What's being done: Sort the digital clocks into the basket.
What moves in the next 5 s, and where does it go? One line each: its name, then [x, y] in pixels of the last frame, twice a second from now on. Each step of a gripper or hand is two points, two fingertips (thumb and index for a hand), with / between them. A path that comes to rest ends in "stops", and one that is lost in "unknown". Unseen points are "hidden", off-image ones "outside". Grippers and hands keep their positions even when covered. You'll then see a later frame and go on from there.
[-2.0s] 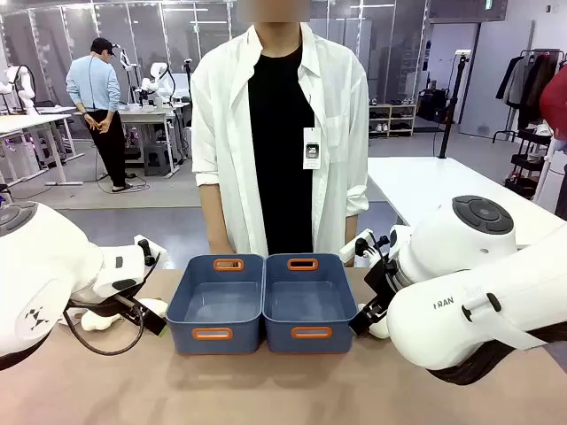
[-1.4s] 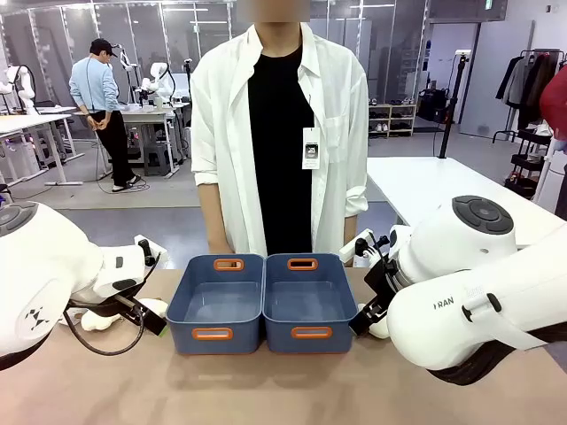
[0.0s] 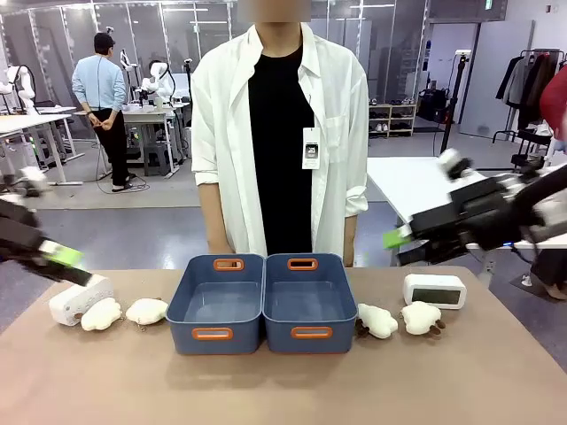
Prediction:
white cloud plush toy: [422, 318] [422, 318] [422, 318] [422, 318] [422, 318] [422, 318] [419, 319] [360, 287] [317, 289] [307, 302] [307, 302]
hand on the left: [233, 268]/[226, 281] [232, 268]/[225, 281] [229, 268]/[222, 281] [223, 268]/[216, 281] [223, 268]/[216, 281] [219, 265]/[212, 278] [220, 258]/[213, 270] [230, 258]/[224, 269] [223, 263]/[216, 275] [224, 265]/[217, 277] [238, 263]/[232, 276]
hand on the right: [342, 266]/[345, 278] [341, 266]/[343, 278] [338, 265]/[341, 278] [332, 264]/[335, 276] [345, 255]/[352, 262] [379, 276]/[395, 290] [400, 301]/[427, 319] [350, 270]/[370, 294] [302, 263]/[317, 281] [303, 269]/[315, 281] [327, 267]/[337, 278]
robot's left gripper: [80, 264]/[92, 280] outside outside outside outside outside outside outside outside outside [9, 245]/outside
robot's right gripper: [398, 262]/[384, 243] [531, 264]/[539, 226] outside stops

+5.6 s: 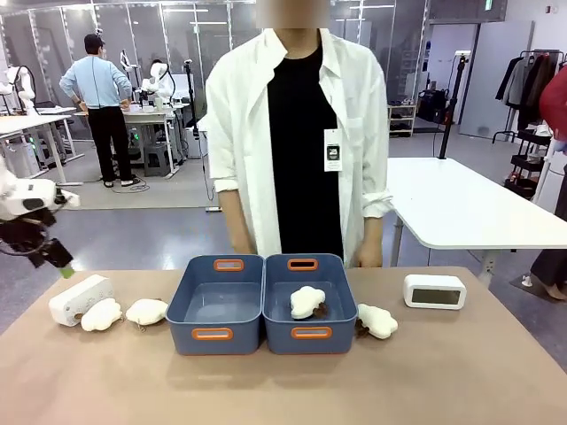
white digital clock: [81, 299] [81, 299] [81, 299] [81, 299] [80, 299] [78, 297] [78, 297] [78, 297] [78, 297] [74, 293] [60, 271]
white cloud plush toy: [147, 311] [147, 311] [147, 311] [147, 311] [147, 311] [148, 308] [149, 301] [222, 273] [297, 253] [307, 283] [307, 276]
hand on the left: [255, 261]/[249, 274] [258, 260]/[251, 273] [240, 257]/[233, 269] [223, 252]/[216, 261] [196, 260]/[183, 269] [166, 283]/[144, 299] [163, 297]/[142, 314] [234, 268]/[223, 289] [311, 250]/[306, 270] [328, 284]/[313, 292] [286, 229]/[283, 239]
hand on the right: [357, 265]/[362, 275] [353, 266]/[358, 276] [341, 267]/[346, 279] [328, 266]/[332, 278] [321, 261]/[326, 273] [320, 255]/[326, 267] [322, 254]/[328, 265] [333, 257]/[339, 266] [348, 260]/[353, 267] [363, 258]/[364, 266] [349, 257]/[352, 265]
robot's left gripper: [65, 274]/[39, 264] [84, 286]/[60, 278] [90, 292]/[68, 283] [90, 304]/[67, 296] [83, 307]/[77, 305] [86, 307]/[73, 302] [86, 307]/[73, 302] [86, 307]/[73, 302] [86, 307]/[73, 302] [86, 307]/[73, 302] [63, 280]/[52, 275]

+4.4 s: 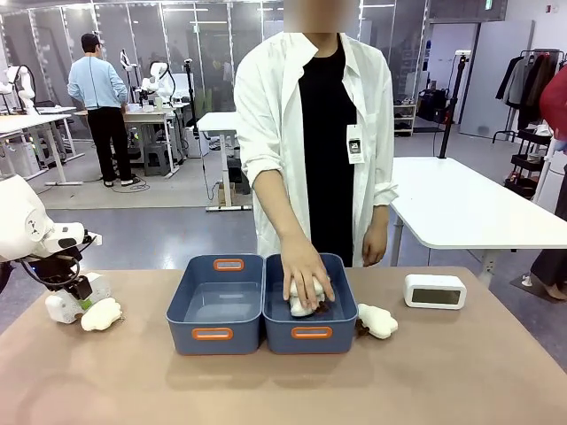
white digital clock: [78, 297] [60, 275] [58, 252] [132, 240] [191, 269] [212, 281] [225, 287] [238, 292] stops
white cloud plush toy: [377, 321] [377, 321] [377, 321] [377, 321] [377, 321] [377, 321] [377, 321] [377, 321] [377, 321] [379, 320] [356, 314]
hand on the left: [333, 299]/[315, 307] [306, 220]/[304, 230] [208, 263]/[200, 274] [246, 260]/[239, 272] [251, 262]/[244, 274] [250, 260]/[243, 272] [250, 257]/[243, 270] [250, 254]/[243, 267] [244, 251]/[237, 264] [223, 251]/[217, 262] [220, 251]/[214, 262]
hand on the right: [365, 258]/[367, 266] [353, 258]/[354, 266] [335, 252]/[342, 264] [332, 255]/[338, 265] [343, 260]/[349, 268] [354, 254]/[356, 262] [363, 244]/[362, 254] [373, 235]/[368, 245] [365, 267]/[370, 282] [364, 312]/[383, 320] [340, 314]/[361, 320]
robot's left gripper: [86, 307]/[73, 302] [70, 286]/[59, 281] [65, 263]/[58, 258] [138, 243]/[128, 240] [211, 280]/[195, 277] [226, 281]/[209, 279] [242, 274]/[213, 271] [242, 272]/[213, 268] [243, 272]/[213, 269] [241, 262]/[212, 262] [235, 255]/[206, 257]

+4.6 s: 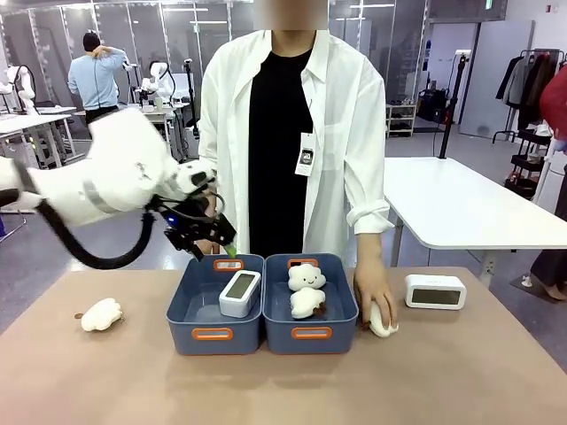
white cloud plush toy: [380, 320] [350, 313] [320, 306] stops
hand on the left: [217, 251]/[211, 261] [221, 251]/[215, 263] [224, 252]/[219, 264] [231, 251]/[223, 258] [257, 255]/[250, 267] [253, 261]/[246, 274] [238, 267]/[231, 280] [236, 267]/[229, 280] [242, 261]/[234, 273] [222, 250]/[211, 254] [137, 269]/[107, 278]
hand on the right: [365, 321]/[387, 326] [334, 313]/[355, 318] [302, 304]/[323, 311] [296, 261]/[299, 276] [341, 248]/[338, 256] [343, 253]/[344, 262] [331, 253]/[336, 264] [341, 258]/[346, 266] [346, 261]/[351, 269] [361, 265]/[367, 274] [346, 265]/[352, 276]
robot's left gripper: [237, 257]/[208, 258] [235, 255]/[206, 257] [233, 252]/[204, 256] [224, 242]/[197, 254] [142, 229]/[132, 257] outside/[18, 299] outside outside stops
robot's right gripper: outside outside outside outside outside outside outside outside outside/[549, 237] [539, 264]/[511, 269] [537, 263]/[509, 269]

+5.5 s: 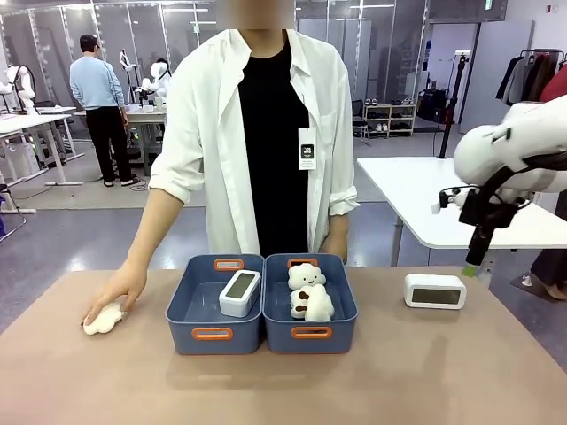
white digital clock: [434, 291] [434, 291] [434, 291] [434, 291] [434, 290] [437, 279] [437, 271] [418, 265] [374, 248] [275, 266] [228, 277]
white cloud plush toy: [317, 305] [322, 310] [326, 314] stops
white cloud plush toy: [104, 318] [186, 307] [268, 296] [317, 287] [318, 282] [325, 282] stops
hand on the left: [125, 310]/[89, 323] [201, 303]/[173, 316] [276, 297]/[256, 310] [316, 281]/[299, 296] [301, 252]/[283, 271] [271, 240]/[264, 253] [251, 258]/[245, 269] [236, 264]/[229, 276] [221, 267]/[214, 280] [229, 264]/[222, 276] [241, 263]/[234, 276]
hand on the right: [321, 258]/[326, 268] [332, 258]/[337, 268] [343, 259]/[347, 268] [354, 259]/[359, 267] [367, 259]/[371, 267] [362, 259]/[366, 267] [342, 257]/[347, 266] [328, 253]/[334, 264] [323, 252]/[329, 265] [324, 258]/[330, 270] [335, 262]/[340, 273]
robot's right gripper: [474, 258]/[467, 275] [451, 258]/[454, 277] [436, 277]/[442, 293] [437, 299]/[439, 305] [439, 298]/[440, 302] [442, 284]/[444, 292] [438, 277]/[440, 285] [438, 277]/[440, 285] [373, 256]/[377, 264] [276, 277]/[278, 286] [223, 276]/[224, 285]

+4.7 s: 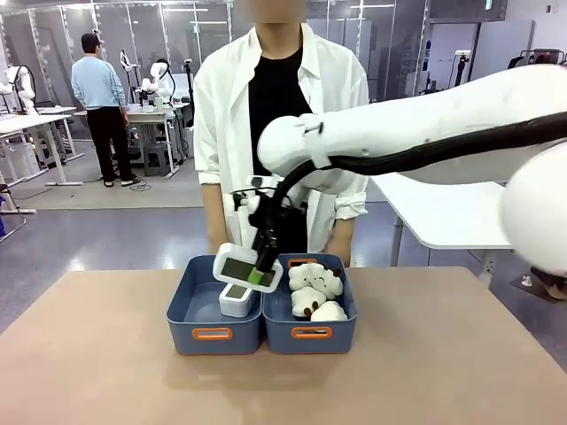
white digital clock: [248, 267] [214, 284] [214, 287] [214, 296] [214, 306] [214, 315] stops
hand on the left: [231, 263]/[224, 275] [247, 264]/[240, 276] [252, 264]/[245, 276] [254, 263]/[247, 275] [257, 261]/[250, 274] [260, 260]/[252, 273] [261, 260]/[254, 273] [262, 260]/[255, 273] [263, 260]/[256, 273] [264, 260]/[257, 273] [254, 260]/[247, 273]
hand on the right: [325, 259]/[331, 271] [341, 263]/[346, 274] [346, 264]/[351, 275] [349, 264]/[354, 275] [353, 264]/[358, 275] [356, 265]/[361, 275] [358, 265]/[363, 275] [360, 265]/[365, 275] [361, 265]/[366, 275] [361, 265]/[366, 275] [355, 265]/[360, 275]
robot's right gripper: [250, 273]/[251, 282] [219, 288]/[220, 296] [219, 289]/[220, 300] [217, 285]/[219, 298] [217, 276]/[219, 289] [217, 278]/[219, 291] [217, 278]/[219, 291] [207, 256]/[205, 265] [235, 242]/[227, 238] [306, 256]/[303, 244] [376, 267]/[384, 242]

